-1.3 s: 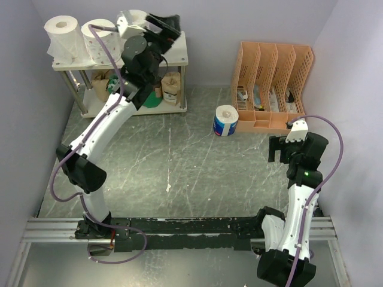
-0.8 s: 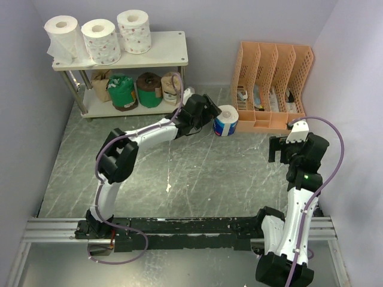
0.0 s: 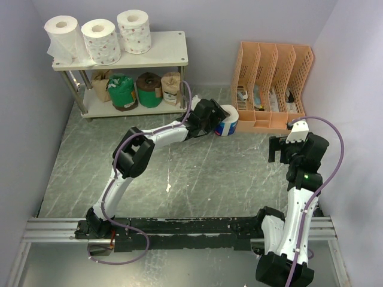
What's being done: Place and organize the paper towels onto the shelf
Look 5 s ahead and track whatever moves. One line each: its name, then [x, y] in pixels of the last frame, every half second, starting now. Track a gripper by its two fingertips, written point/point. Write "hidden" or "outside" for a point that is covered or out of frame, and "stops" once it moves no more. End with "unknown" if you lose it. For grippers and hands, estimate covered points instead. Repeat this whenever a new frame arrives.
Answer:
blue-wrapped paper roll: [226, 120] [226, 118] [226, 117] [226, 116] [228, 114] [232, 105] [226, 65] [201, 28] [173, 26] [165, 31] [161, 30]
left gripper: [223, 111]/[230, 115] [222, 109]/[228, 113] [221, 110]/[226, 113] [220, 111]/[223, 113] [221, 111]/[224, 113] [223, 104]/[226, 106] [217, 69]/[220, 71] [195, 38]/[197, 41] [171, 37]/[175, 39] [163, 40]/[167, 42] [157, 36]/[166, 39]

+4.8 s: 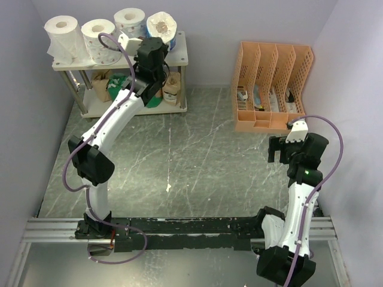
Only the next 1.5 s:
blue-wrapped paper roll: [161, 32] [161, 26] stops
left gripper: [160, 38]/[164, 41] [151, 32]/[170, 36] [156, 35]/[182, 39] [167, 41]/[195, 46]

